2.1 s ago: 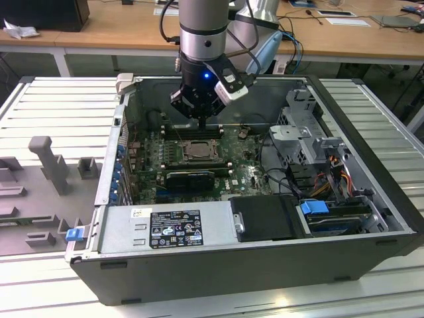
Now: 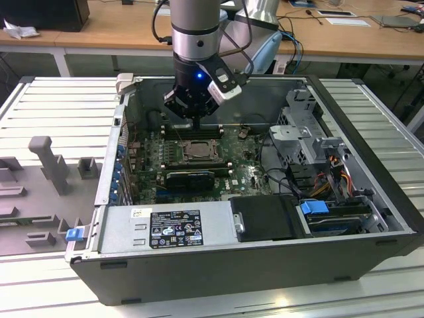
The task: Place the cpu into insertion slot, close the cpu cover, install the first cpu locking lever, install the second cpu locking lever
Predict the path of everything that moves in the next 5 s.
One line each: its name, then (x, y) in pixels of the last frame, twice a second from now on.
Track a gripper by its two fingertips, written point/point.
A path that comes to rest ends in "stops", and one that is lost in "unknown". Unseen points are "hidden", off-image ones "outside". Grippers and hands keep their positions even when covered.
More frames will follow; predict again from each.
gripper: (195, 137)/(195, 137) (193, 137)/(193, 137) (192, 137)/(192, 137) (188, 138)/(188, 138) (185, 138)/(185, 138) (180, 138)/(180, 138) (175, 139)/(174, 139) (168, 139)/(168, 139) (165, 137)/(164, 137) (164, 134)/(164, 134) (165, 134)/(164, 134)

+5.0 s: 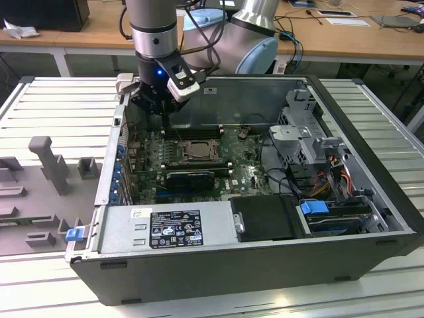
metal cpu locking lever: (177, 132) (179, 130) (180, 130) (182, 129) (185, 130) (189, 132) (193, 133) stops
gripper: (165, 134)/(164, 134) (169, 133)/(169, 133) (173, 133)/(173, 133) (176, 133)/(176, 133) (178, 133)/(177, 133) (179, 133)/(179, 133) (181, 133)/(180, 133) (182, 133)/(182, 133) (183, 133)/(183, 133) (185, 133)/(184, 133) (187, 133)/(186, 133)

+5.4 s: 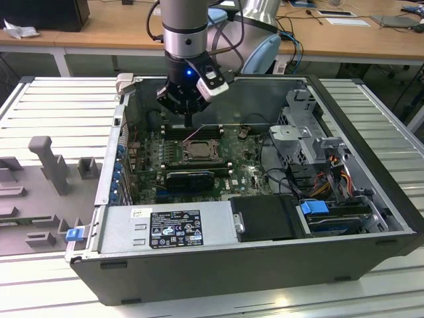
gripper: (188, 132)/(187, 133) (189, 132)/(189, 132) (192, 133)/(191, 133) (192, 134)/(192, 134) (192, 134)/(192, 134) (192, 135)/(192, 135) (193, 135)/(192, 135) (193, 136)/(192, 136) (194, 136)/(194, 136) (195, 135)/(195, 135) (200, 136)/(200, 136)

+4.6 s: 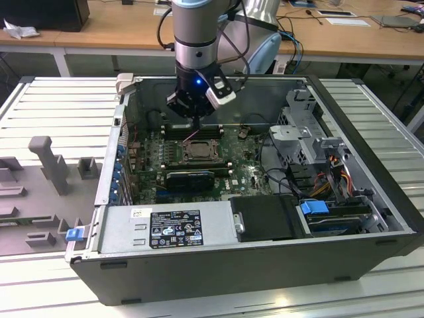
gripper: (195, 135)/(195, 135) (201, 136)/(201, 136) (204, 140)/(204, 140) (205, 142)/(205, 142) (205, 143)/(205, 143) (206, 145)/(205, 145) (205, 145)/(205, 145) (205, 143)/(205, 143) stops

